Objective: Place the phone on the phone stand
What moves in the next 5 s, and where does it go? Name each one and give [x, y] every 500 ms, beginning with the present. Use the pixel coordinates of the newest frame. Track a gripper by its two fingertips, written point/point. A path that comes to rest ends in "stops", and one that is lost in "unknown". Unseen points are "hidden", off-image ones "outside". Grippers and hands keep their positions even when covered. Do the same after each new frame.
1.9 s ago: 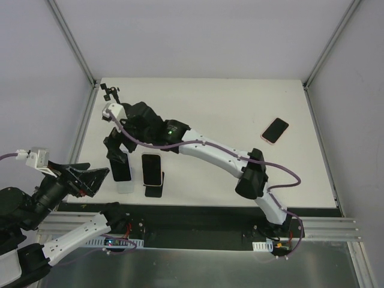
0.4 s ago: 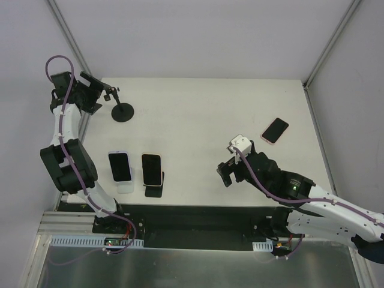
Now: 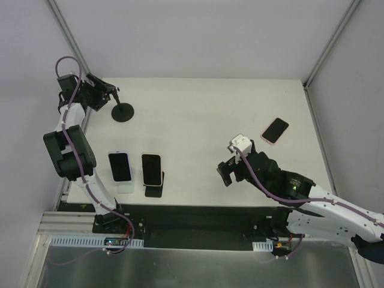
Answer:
black round-base phone stand: [119, 106] [137, 107] [162, 115] [186, 143] [204, 164] [204, 164] [204, 164] [207, 165] [213, 167] stops
robot's left gripper: [107, 99]/[113, 85] [113, 91]/[114, 88] [161, 94]/[163, 90] [197, 141]/[201, 138] [200, 156]/[210, 149] [179, 157]/[186, 154] [172, 163]/[184, 165] [172, 169]/[184, 172] [180, 166]/[193, 170] [195, 164]/[209, 167] [205, 159]/[215, 159]
robot's right gripper: [218, 168]/[236, 154] [218, 169]/[236, 155] [218, 169]/[237, 157] [218, 171]/[238, 163] [219, 177]/[238, 172] [205, 174]/[224, 171] [194, 158]/[206, 158] [211, 159]/[215, 157] [219, 170]/[228, 159] [215, 166]/[229, 164] [215, 161]/[223, 161]

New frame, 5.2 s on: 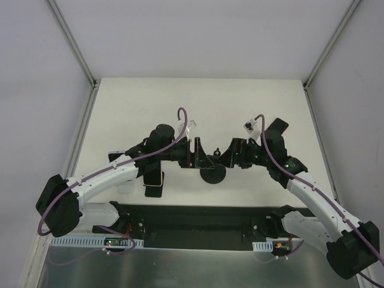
pink-cased phone: [275, 130] hidden [275, 130] [275, 130] [275, 130] [274, 131] [269, 133] [261, 133] [251, 153] [244, 166] [247, 166]
robot's left gripper: [205, 166]/[214, 166] [197, 168]/[207, 170] [190, 172]/[200, 174] [189, 178]/[196, 185] [187, 182]/[195, 188] [182, 177]/[188, 182] [181, 176]/[188, 180] [189, 165]/[199, 166] [209, 149]/[222, 149] [230, 153]/[243, 155] [246, 159]/[250, 160]
robot's right gripper: [216, 160]/[229, 160] [256, 132]/[275, 140] [264, 117]/[281, 127] [268, 126]/[284, 135] [267, 128]/[283, 136] [268, 129]/[282, 136] [261, 139]/[275, 146] [251, 134]/[266, 138] [242, 155]/[257, 153] [236, 169]/[250, 164] [238, 169]/[253, 165]

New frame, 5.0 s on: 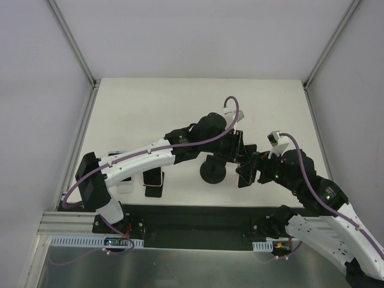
pink-cased phone: [247, 166] [225, 164] [181, 157] [181, 159] [187, 161] [208, 169] [223, 169] [222, 166] [215, 162] [217, 163] [219, 164]
robot's left gripper: [246, 159]/[250, 160] [221, 158]/[222, 158] [175, 150]/[176, 151] [180, 155]/[181, 156] [185, 157]/[186, 157] [210, 162]/[211, 163] [229, 169]/[228, 171] [226, 163]/[226, 164] [215, 157]/[215, 159] [220, 158]/[220, 160] [221, 160]/[220, 162]
robot's right gripper: [238, 169]/[253, 165] [235, 173]/[253, 165] [228, 166]/[239, 164] [219, 165]/[229, 162] [222, 162]/[226, 161] [224, 161]/[227, 159] [221, 165]/[223, 163] [221, 164]/[223, 162] [218, 160]/[220, 158] stops

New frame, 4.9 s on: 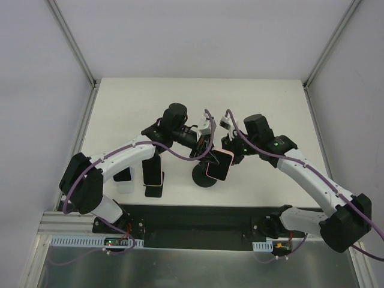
pink-cased phone: [220, 164] [216, 161] [212, 159] [211, 159] [209, 158] [203, 169] [195, 180] [190, 177] [184, 174] stops
black round-base phone stand: [208, 170] [207, 167] [207, 165] [207, 165] [207, 164] [202, 174] [196, 185] [192, 183] [186, 181] stops
robot's left gripper: [221, 159]/[220, 160] [219, 158]/[219, 159] [208, 150]/[210, 152] [216, 148]/[218, 149] [210, 142]/[212, 143] [198, 174]/[199, 175] [196, 178]/[196, 180] [193, 174]/[194, 176] [176, 157]/[184, 180] [166, 157]/[177, 178] [165, 159]/[175, 180]
robot's right gripper: [217, 161]/[219, 159] [216, 159]/[218, 158] [223, 154]/[223, 154] [233, 156]/[233, 156] [221, 166]/[239, 155] [211, 183]/[219, 171] [200, 187]/[203, 180] [196, 184]/[198, 179] [185, 180]/[187, 175] [188, 181]/[189, 176] [192, 182]/[193, 177]

